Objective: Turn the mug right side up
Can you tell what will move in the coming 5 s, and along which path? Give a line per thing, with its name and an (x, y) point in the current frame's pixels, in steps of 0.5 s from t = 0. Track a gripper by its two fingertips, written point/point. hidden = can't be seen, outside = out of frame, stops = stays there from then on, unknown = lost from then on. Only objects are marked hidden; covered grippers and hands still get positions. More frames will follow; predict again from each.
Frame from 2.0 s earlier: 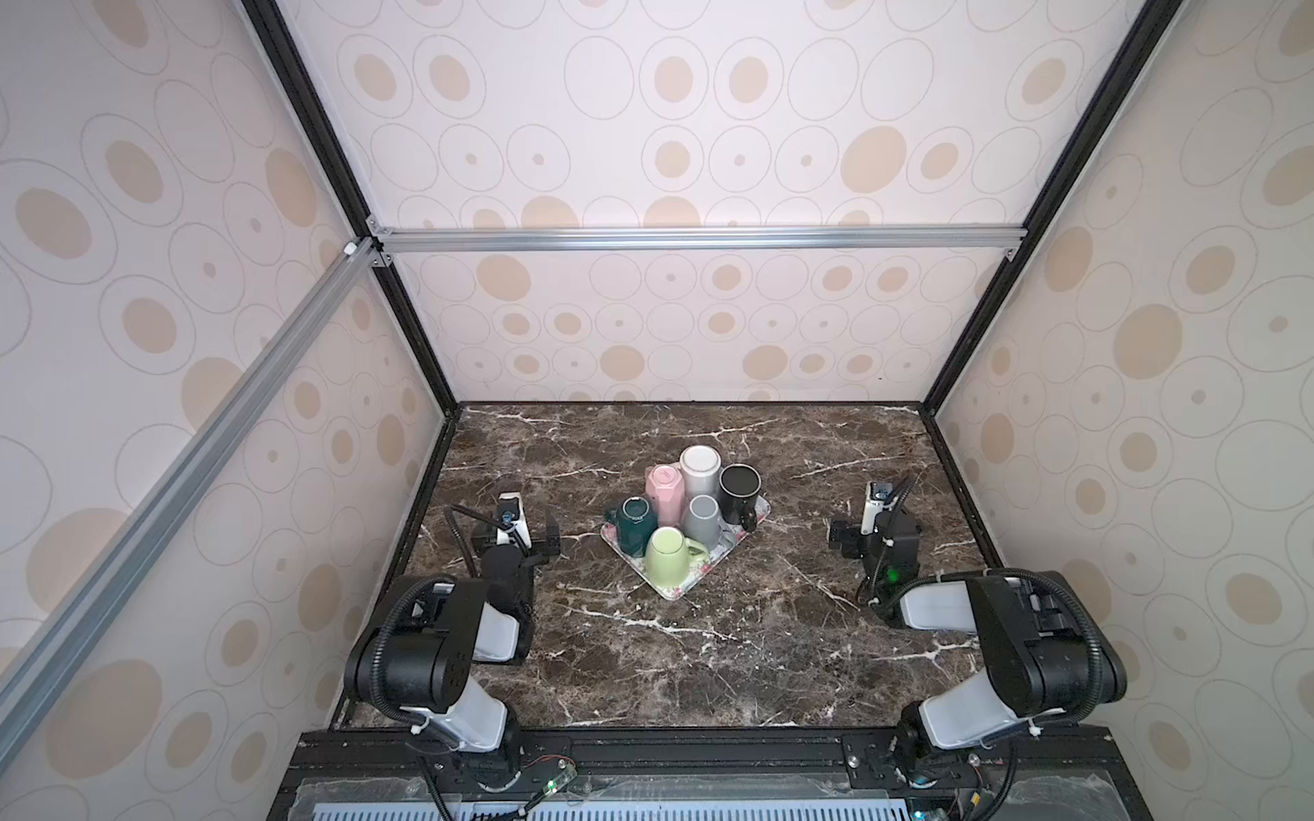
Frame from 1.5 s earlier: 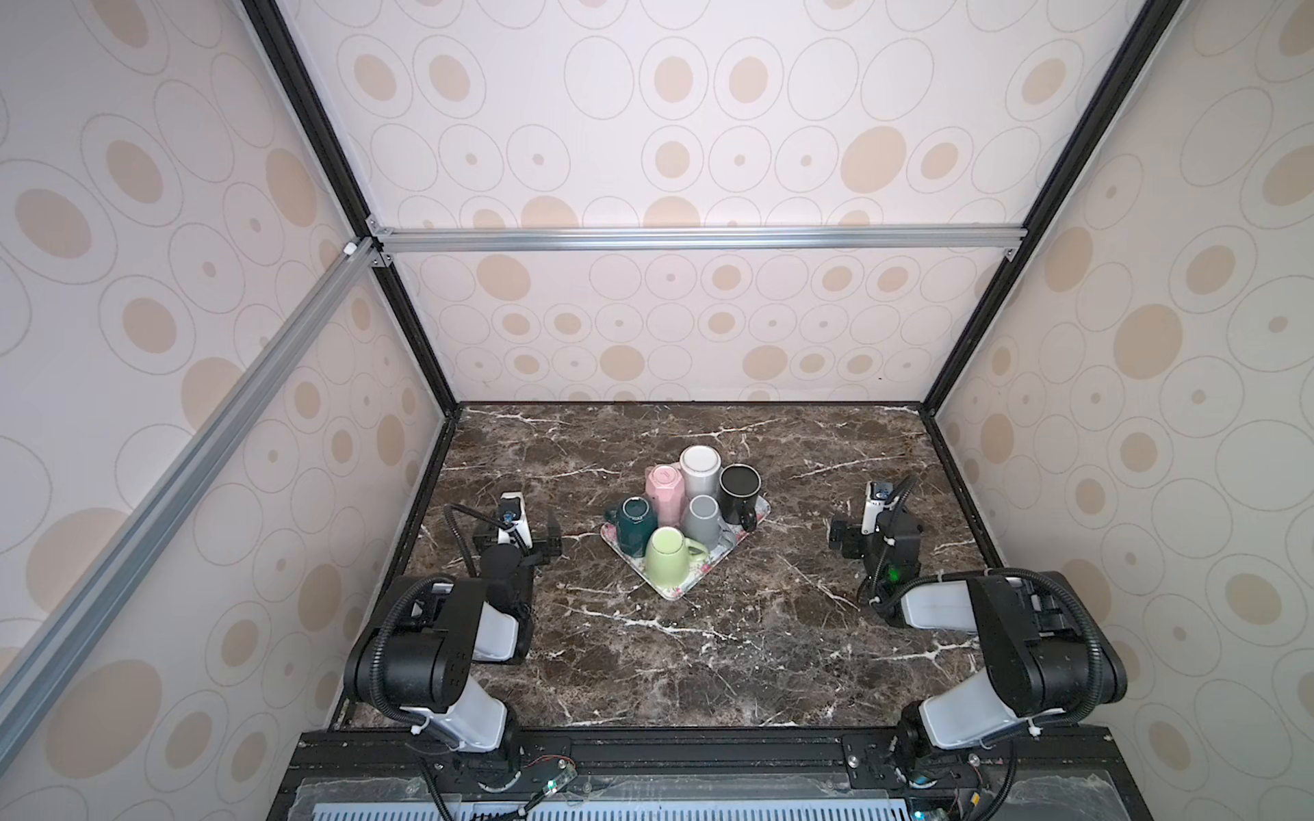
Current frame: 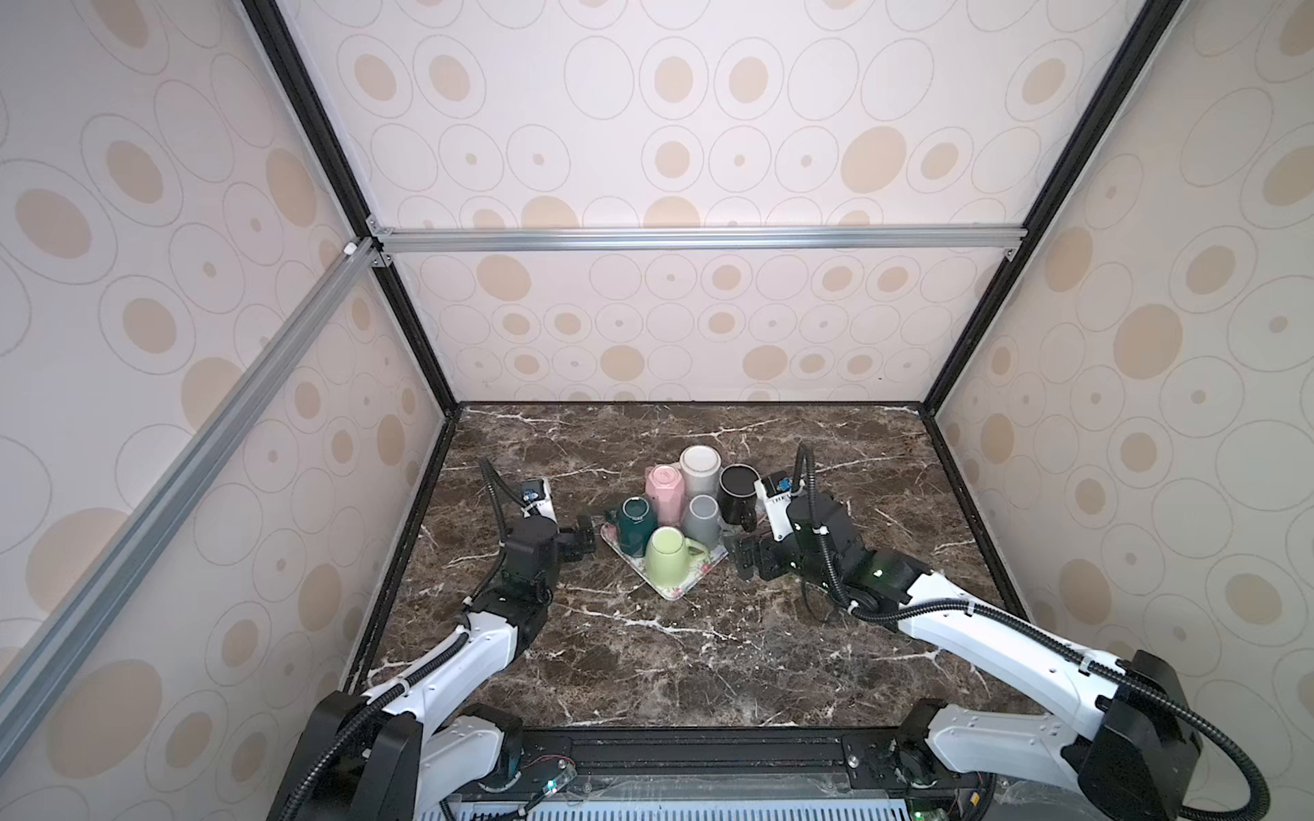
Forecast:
left gripper: (597, 521)/(581, 515) (612, 530)/(595, 517) (614, 525)/(599, 517) (614, 525)/(599, 517) (615, 532)/(600, 522) (617, 540)/(601, 528) (618, 548)/(602, 534) stops
right gripper: (727, 542)/(745, 532) (702, 569)/(721, 552) (684, 566)/(706, 548) (675, 563)/(699, 545) (676, 561)/(699, 544) stops

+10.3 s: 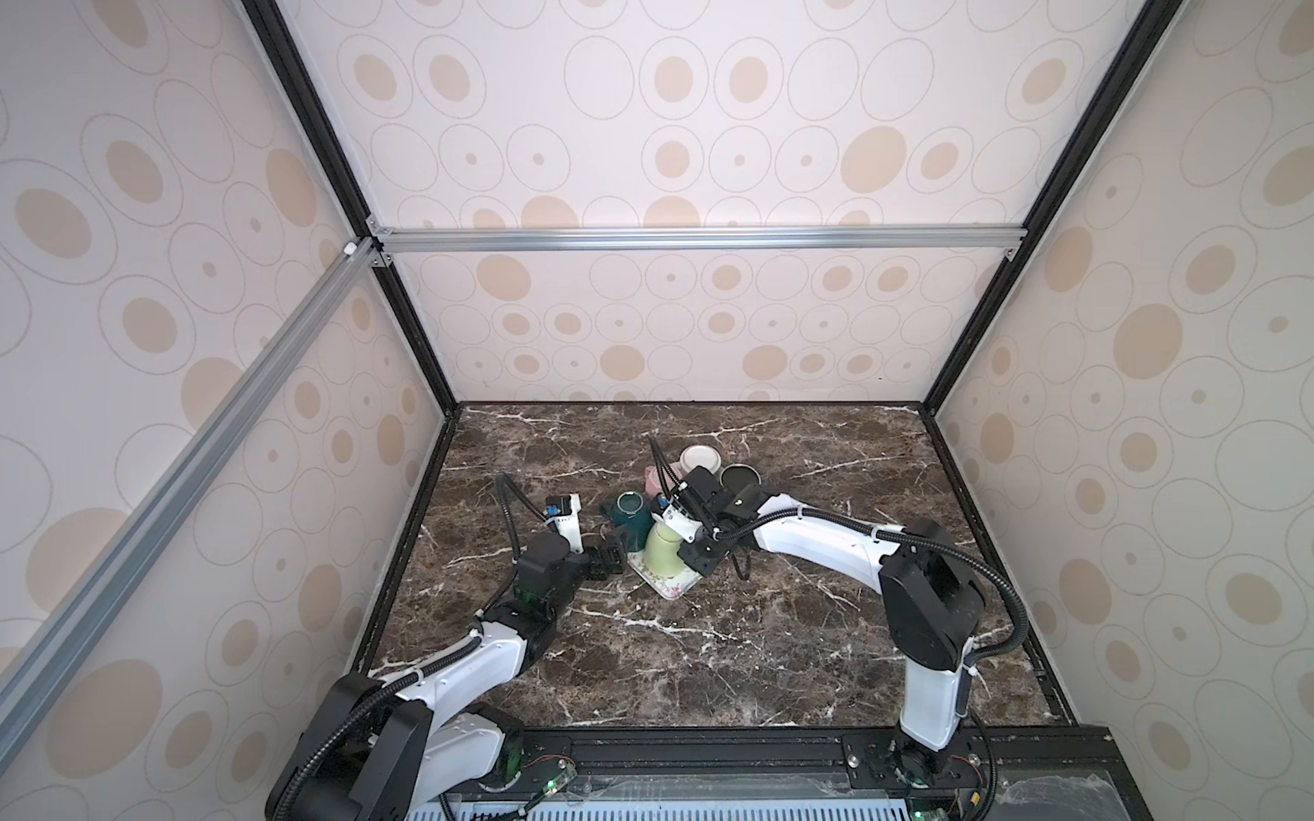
light green mug: (667, 548) (669, 543) (672, 532) (680, 518) (687, 508) (690, 500) (693, 495) stops
left gripper: (626, 548)/(608, 532) (628, 547)/(608, 530) (631, 544)/(610, 529) (640, 541)/(616, 527) (657, 542)/(631, 529) (680, 548)/(655, 531) (699, 548)/(677, 531) (699, 534)/(684, 525) (697, 527)/(686, 521) stops
right gripper: (680, 554)/(688, 548) (685, 554)/(692, 548) (690, 549)/(696, 543) (695, 541)/(701, 535) (699, 535)/(705, 529) (702, 530)/(708, 524) (705, 526)/(711, 520) stops

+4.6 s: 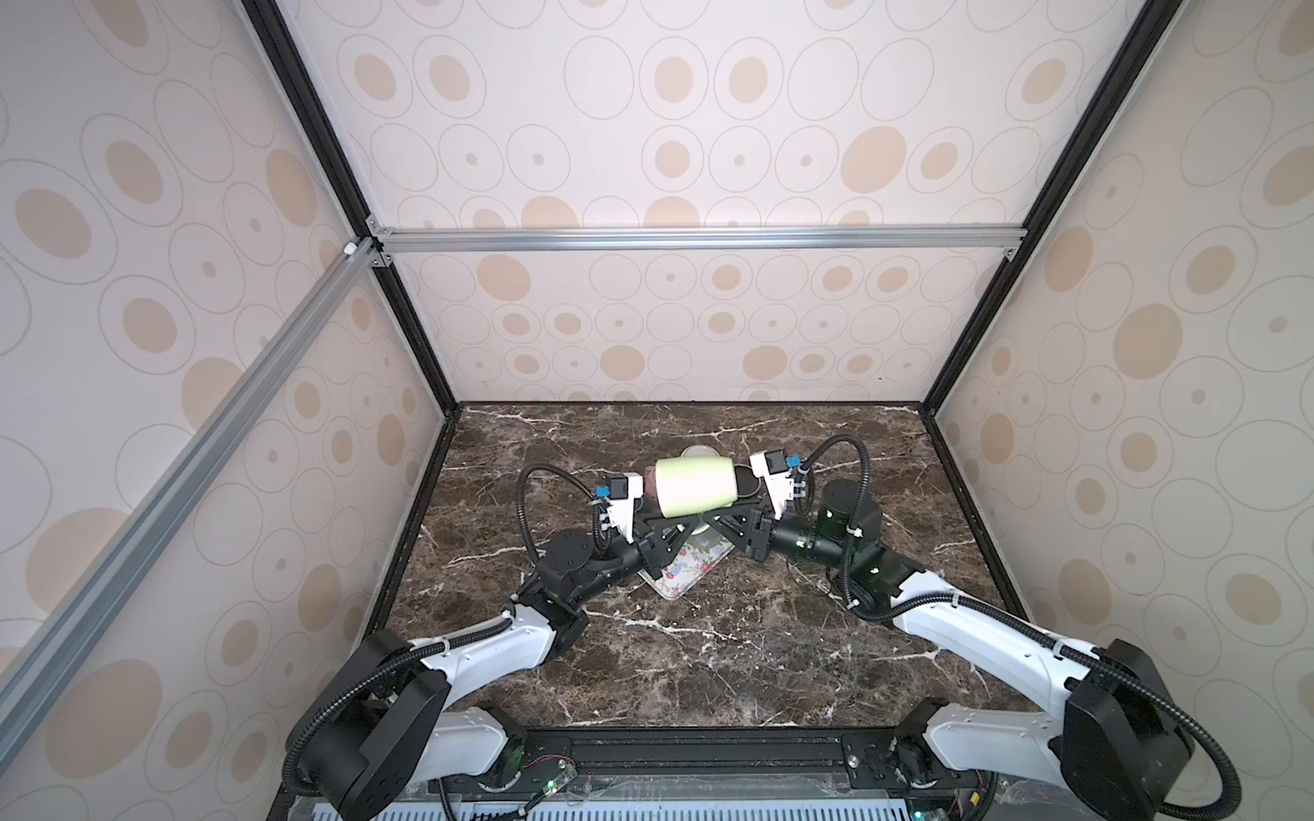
light green mug: (696, 486) (696, 489) (688, 497) (651, 493) (599, 484) (565, 493) (544, 507) stops
left gripper: (692, 523)/(686, 519) (691, 526)/(684, 522) (686, 534)/(680, 530) (653, 527)/(647, 523) (608, 519)/(602, 515) (577, 525)/(571, 521) (563, 534)/(556, 530) (572, 527)/(555, 522) (576, 519)/(553, 513) (591, 532)/(569, 524) (605, 549)/(584, 537)
right gripper: (710, 521)/(717, 515) (703, 526)/(718, 516) (706, 527)/(731, 515) (747, 540)/(774, 525) (770, 558)/(797, 548) (778, 564)/(801, 554) (782, 569)/(803, 558) (780, 574)/(799, 563) (775, 579)/(794, 569) (763, 584)/(783, 572) (756, 583)/(777, 571)

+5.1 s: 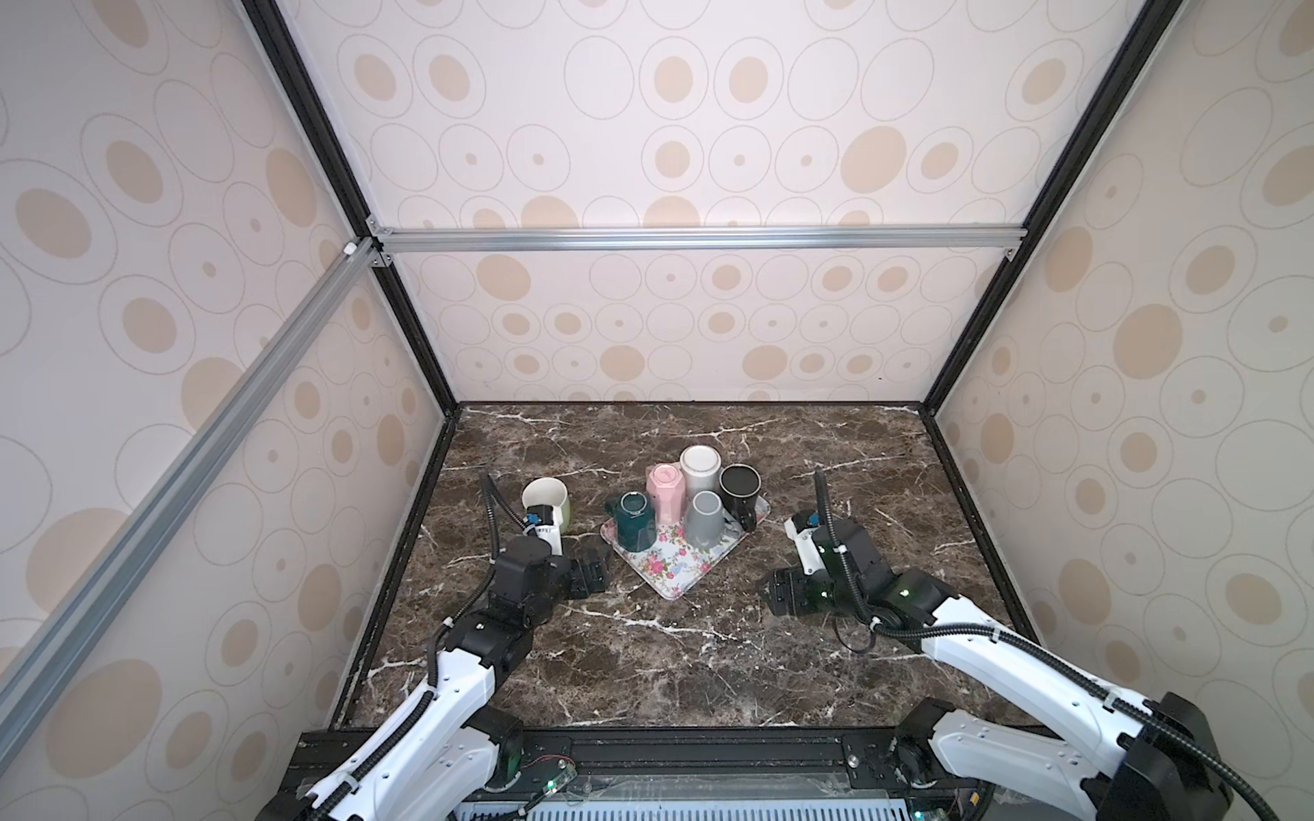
left gripper: (608, 552)/(587, 540) (642, 552)/(605, 532) stops
right gripper: (756, 583)/(776, 571) (738, 560)/(759, 545) (707, 539)/(731, 522) (695, 537)/(722, 519) (692, 527)/(721, 511) (692, 530)/(721, 513) (694, 534)/(721, 517) stops

